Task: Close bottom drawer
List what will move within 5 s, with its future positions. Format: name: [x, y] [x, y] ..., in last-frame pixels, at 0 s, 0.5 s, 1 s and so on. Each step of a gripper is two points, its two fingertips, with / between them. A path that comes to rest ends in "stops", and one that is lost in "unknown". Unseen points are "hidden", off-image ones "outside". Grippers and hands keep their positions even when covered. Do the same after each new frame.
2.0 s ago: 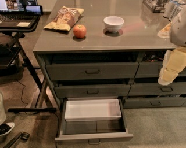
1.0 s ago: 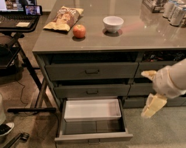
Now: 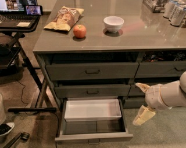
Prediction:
robot gripper: [136, 84]/[135, 124] [135, 89]/[135, 128] [136, 102]/[137, 138] [132, 114]/[132, 145] [126, 124]/[126, 147] [121, 134]/[121, 147] [119, 141]/[119, 145] [118, 143]/[118, 144] [117, 145]/[117, 147] [113, 143]/[113, 145] [111, 142]/[111, 143]

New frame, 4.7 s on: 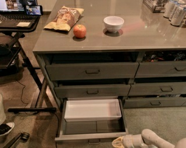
gray drawer with metal handle: [94, 121] [94, 120] [94, 118] [93, 116] [93, 109] [93, 104] [93, 102] stops
white rectangular tray: [93, 110] [93, 109] [93, 108] [93, 106] [92, 100] [92, 95] [92, 93] stops
robot gripper: [112, 143]/[112, 144] [110, 141]/[111, 143] [109, 137]/[109, 141] [108, 132]/[110, 144] [107, 122]/[111, 144] [107, 115]/[110, 139] [106, 114]/[108, 133] [105, 118]/[106, 127] [106, 121]/[106, 123] [108, 118]/[109, 120] [109, 116]/[109, 117]

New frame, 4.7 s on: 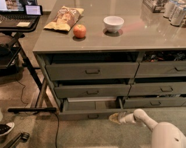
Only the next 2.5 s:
gray drawer with metal handle: [93, 102] [93, 101] [93, 100] [92, 98] [92, 95] [92, 93]
robot gripper: [109, 117]/[110, 119] [109, 115]/[109, 116] [108, 112]/[108, 116] [107, 110]/[107, 117] [108, 105]/[108, 120] [109, 101]/[109, 123]

